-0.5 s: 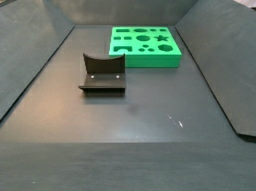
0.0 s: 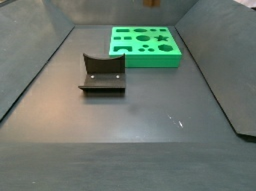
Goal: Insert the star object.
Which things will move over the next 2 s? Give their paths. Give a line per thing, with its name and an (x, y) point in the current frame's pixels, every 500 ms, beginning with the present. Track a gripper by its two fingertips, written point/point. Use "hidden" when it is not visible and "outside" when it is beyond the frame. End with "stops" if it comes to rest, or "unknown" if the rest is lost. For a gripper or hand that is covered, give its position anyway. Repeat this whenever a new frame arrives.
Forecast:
brown star-shaped peg: (152, 0) (165, 14) (162, 23) (164, 25) (166, 27)
robot gripper: outside outside (160, 8)/(172, 10) (161, 11)/(173, 13) (163, 14)/(175, 16)

